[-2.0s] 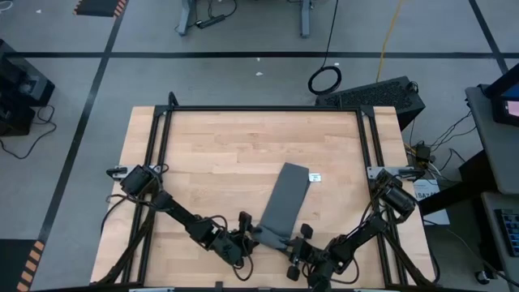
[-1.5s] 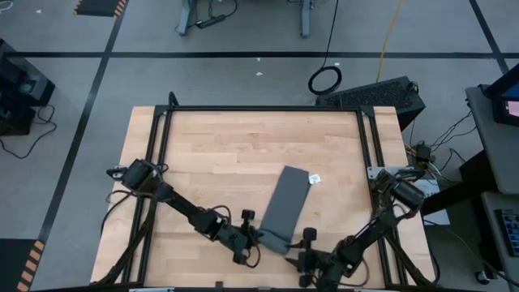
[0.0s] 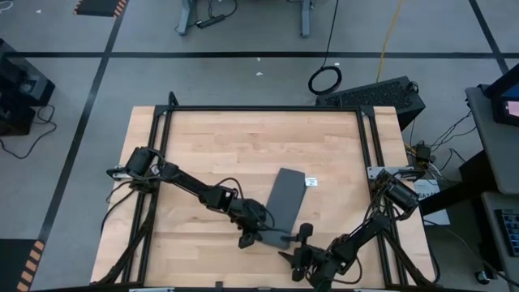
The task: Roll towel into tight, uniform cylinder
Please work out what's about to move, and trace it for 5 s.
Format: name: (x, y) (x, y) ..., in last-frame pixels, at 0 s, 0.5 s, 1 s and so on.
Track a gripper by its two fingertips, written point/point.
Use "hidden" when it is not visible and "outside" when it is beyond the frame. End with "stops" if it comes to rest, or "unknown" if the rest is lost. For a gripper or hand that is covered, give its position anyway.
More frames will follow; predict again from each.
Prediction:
grey towel with white tag: (281, 208) (282, 208) (283, 209) (284, 209) (285, 209) (282, 209) (280, 210) (284, 213) (286, 218) (283, 222) (281, 219)
robot's left gripper: (261, 236)/(261, 239) (261, 228)/(259, 238) (256, 221)/(255, 236) (261, 229)/(258, 242) (264, 227)/(261, 238) (261, 232)/(257, 244) (263, 230)/(259, 243) (266, 225)/(261, 238) (265, 237)/(263, 241) (260, 244)/(259, 247) (259, 240)/(258, 244)
robot's right gripper: (279, 251)/(281, 238) (280, 250)/(283, 237) (281, 249)/(284, 237) (281, 249)/(284, 237) (281, 250)/(284, 237) (281, 250)/(284, 237) (282, 250)/(284, 237) (282, 250)/(284, 237) (285, 252)/(286, 237) (296, 253)/(298, 239) (293, 231)/(295, 225)

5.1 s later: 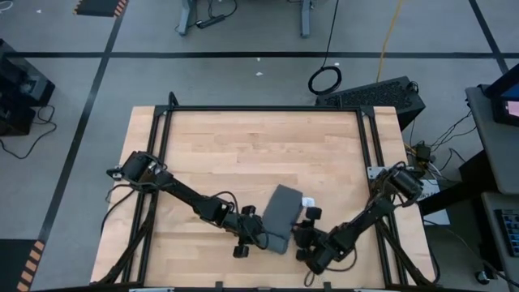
robot's left gripper: (258, 237)/(258, 241) (259, 231)/(260, 235) (260, 235)/(261, 238) (261, 234)/(262, 237) (261, 234)/(262, 237) (261, 233)/(262, 237) (263, 231)/(263, 236) (261, 223)/(260, 239) (261, 227)/(260, 243) (266, 219)/(265, 236) (267, 234)/(266, 237)
robot's right gripper: (292, 224)/(293, 220) (298, 219)/(299, 214) (297, 247)/(299, 234) (278, 248)/(281, 231) (279, 251)/(282, 234) (274, 244)/(277, 227) (276, 242)/(280, 226) (279, 240)/(283, 224) stops

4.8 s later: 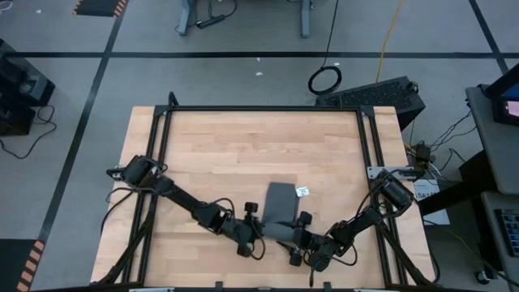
robot's left gripper: (266, 228)/(265, 234) (267, 235)/(266, 238) (269, 231)/(269, 234) (270, 227)/(269, 231) (263, 220)/(261, 236) (271, 224)/(268, 248) (273, 221)/(272, 242) (274, 230)/(274, 236) (273, 232)/(273, 235) (273, 229)/(274, 233) (269, 228)/(269, 237)
robot's right gripper: (279, 242)/(283, 226) (291, 245)/(292, 228) (285, 251)/(288, 234) (279, 242)/(283, 226) (281, 239)/(286, 224) (281, 241)/(286, 225) (281, 242)/(286, 226) (281, 241)/(286, 226) (286, 246)/(288, 228) (282, 247)/(285, 230) (281, 244)/(285, 228)

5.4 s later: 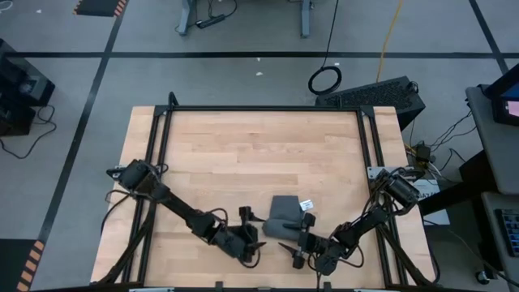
grey towel with white tag: (285, 218) (285, 217) (286, 223) (286, 224) (286, 225) (266, 220) stops
robot's left gripper: (266, 221)/(266, 242) (272, 220)/(271, 239) (276, 219)/(273, 235) (274, 225)/(274, 229) (273, 225)/(272, 230) (253, 222)/(253, 227) (252, 222)/(253, 227) (253, 223)/(254, 227) (254, 222)/(254, 226) (254, 220)/(255, 226) (241, 210)/(243, 226)
robot's right gripper: (279, 242)/(283, 225) (278, 241)/(283, 225) (279, 242)/(283, 225) (286, 250)/(289, 232) (301, 229)/(304, 221) (280, 217)/(280, 216) (275, 238)/(277, 229) (269, 241)/(274, 221) (267, 235)/(273, 216) (267, 226)/(270, 219) (270, 226)/(272, 222)

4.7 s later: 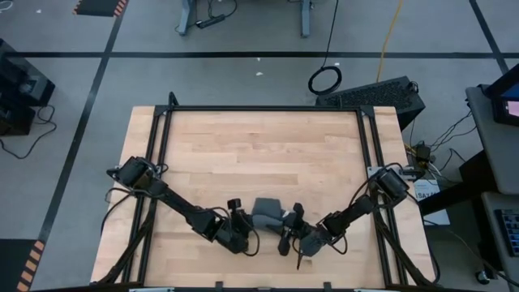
grey towel with white tag: (267, 216) (266, 217) (267, 218) (267, 220) (267, 224) (270, 226) stops
robot's left gripper: (252, 218)/(254, 226) (247, 219)/(249, 237) (257, 216)/(255, 229) (258, 223)/(256, 229) (256, 228)/(255, 232) (261, 228)/(259, 232) (263, 226)/(261, 230) (259, 212)/(255, 225) (260, 223)/(254, 238) (261, 215)/(255, 230) (260, 218)/(256, 227)
robot's right gripper: (270, 225)/(271, 221) (270, 226)/(272, 223) (269, 227)/(271, 224) (269, 230)/(271, 226) (272, 247)/(273, 232) (269, 250)/(272, 231) (271, 241)/(278, 227) (273, 237)/(278, 229) stops

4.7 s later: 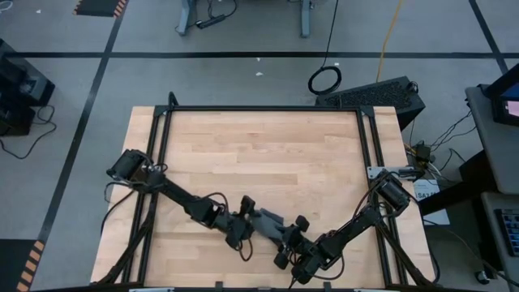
grey towel with white tag: (268, 225) (270, 231) (272, 235) (274, 236) (273, 236) (272, 236) (273, 235) (274, 233) (275, 228) (274, 225) (273, 223)
robot's left gripper: (261, 216)/(254, 230) (260, 220)/(258, 225) (258, 229)/(256, 233) (257, 228)/(256, 232) (259, 216)/(255, 225) (268, 231)/(264, 239) (267, 232)/(267, 233) (270, 226)/(270, 227) (270, 225)/(270, 226) (267, 225)/(267, 226) (267, 221)/(267, 222)
robot's right gripper: (273, 238)/(278, 229) (277, 249)/(281, 235) (275, 253)/(280, 235) (274, 244)/(278, 236) (275, 244)/(277, 240) (275, 243)/(277, 239) (276, 245)/(278, 238) (281, 247)/(286, 233) (279, 227)/(279, 227) stops

